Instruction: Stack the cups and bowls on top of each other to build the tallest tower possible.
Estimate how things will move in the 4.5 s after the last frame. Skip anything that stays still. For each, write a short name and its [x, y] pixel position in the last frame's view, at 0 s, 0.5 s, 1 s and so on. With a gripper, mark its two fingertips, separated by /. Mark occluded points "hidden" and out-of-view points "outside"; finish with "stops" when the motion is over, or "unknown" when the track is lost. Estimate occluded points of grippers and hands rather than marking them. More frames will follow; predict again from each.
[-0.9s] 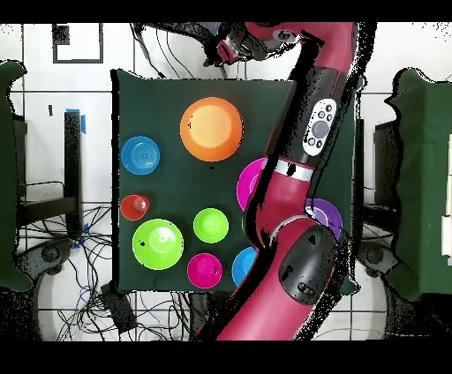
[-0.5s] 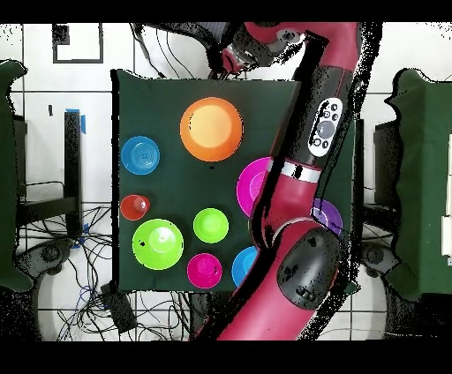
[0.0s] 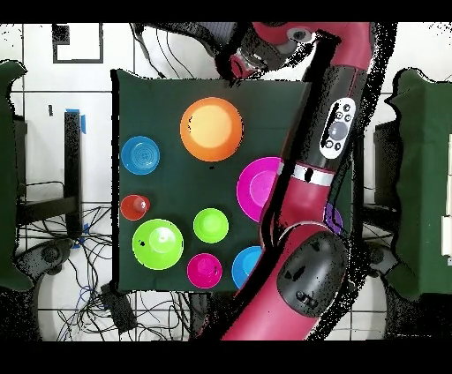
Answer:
small red cup: [241, 66] [252, 74] [269, 82] [286, 91] [290, 96] [291, 98] [281, 96] [268, 90] [259, 88] [258, 89]
gripper: [229, 84]/[241, 76] [245, 91]/[257, 83] [272, 96]/[283, 87] [284, 104]/[296, 95] [287, 110]/[299, 101] [290, 111]/[302, 102] [282, 111]/[294, 103] [266, 101]/[277, 91] [258, 99]/[269, 89] [258, 100]/[269, 90]

